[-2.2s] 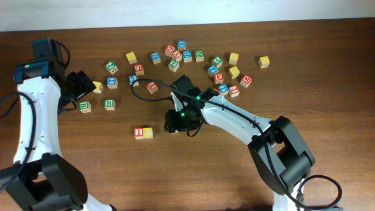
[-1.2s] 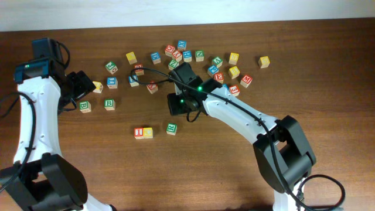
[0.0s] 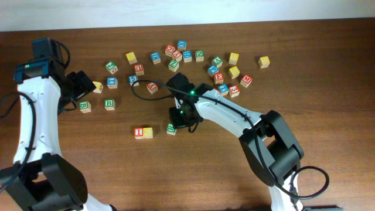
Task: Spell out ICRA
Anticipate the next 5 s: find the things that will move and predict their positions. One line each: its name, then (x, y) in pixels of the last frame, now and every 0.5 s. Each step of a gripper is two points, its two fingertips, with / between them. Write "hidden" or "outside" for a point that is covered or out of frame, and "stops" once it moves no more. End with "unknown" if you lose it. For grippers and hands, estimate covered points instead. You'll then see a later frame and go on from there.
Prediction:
robot's right gripper: (178, 125)/(178, 125) (174, 122)/(176, 122) (174, 125)/(176, 125) (178, 132)/(179, 132) (180, 142)/(181, 142) (164, 144)/(166, 144) (161, 141)/(162, 141) (162, 143)/(164, 142) (165, 146)/(168, 145) (184, 136)/(184, 136) (174, 114)/(174, 114)

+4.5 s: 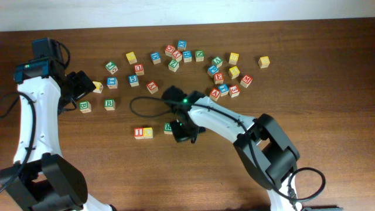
green R block: (169, 128) (169, 128) (169, 130) (168, 131) (167, 130) (164, 130) (160, 131) (156, 132) stops
robot's right gripper: (184, 136)/(184, 136) (174, 114)/(174, 114) (168, 123)/(169, 123) (179, 124)/(179, 124) (174, 132)/(174, 132) (170, 132)/(170, 132) (165, 133)/(165, 133) (163, 135)/(164, 135) (161, 129)/(162, 128) (164, 126)/(164, 126) (154, 112)/(156, 112)

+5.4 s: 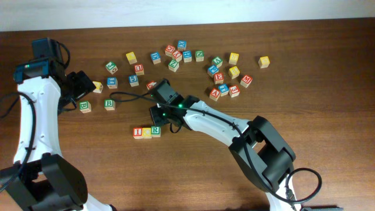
robot's right gripper: (156, 115)/(157, 115) (154, 121)/(155, 120) (153, 125)/(154, 125) (155, 122)/(156, 122) (171, 132)/(172, 132) (163, 139)/(163, 139) (164, 142)/(165, 141) (163, 150)/(164, 150) (152, 145)/(153, 144) (156, 146)/(157, 146) (161, 141)/(161, 141)

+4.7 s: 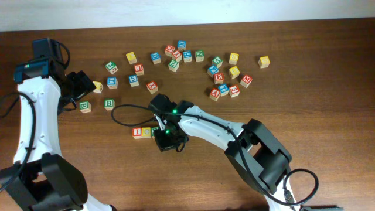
robot's right gripper: (163, 149)/(164, 149) (163, 141)/(163, 141) (166, 136)/(167, 136) (161, 138)/(162, 138) (163, 136)/(164, 136) (160, 135)/(161, 135) (171, 128)/(172, 128) (178, 131)/(178, 131) (165, 144)/(165, 144) (150, 150)/(150, 150) (149, 148)/(149, 148)

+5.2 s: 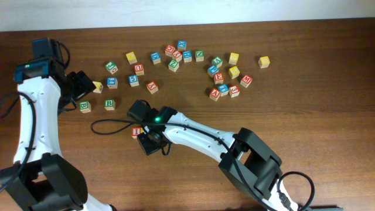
robot's right gripper: (150, 147)/(150, 147) (151, 146)/(151, 146) (150, 145)/(150, 145) (150, 143)/(150, 143) (152, 149)/(152, 149) (163, 128)/(176, 123) (209, 82)/(236, 84) (206, 93)/(222, 95) (209, 91)/(221, 94) (206, 91)/(218, 95) (206, 94)/(219, 97)

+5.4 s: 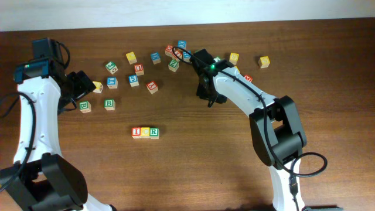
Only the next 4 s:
red A block: hidden hidden (196, 115) (184, 125) (184, 124) (181, 127) (177, 130) stops
robot's right gripper: (208, 95)/(217, 97) (209, 98)/(213, 99) (189, 120)/(195, 120) (177, 130)/(186, 129) (171, 114)/(189, 111) (195, 114)/(201, 113) (181, 124)/(186, 124) (178, 123)/(184, 123) (191, 126)/(191, 125)

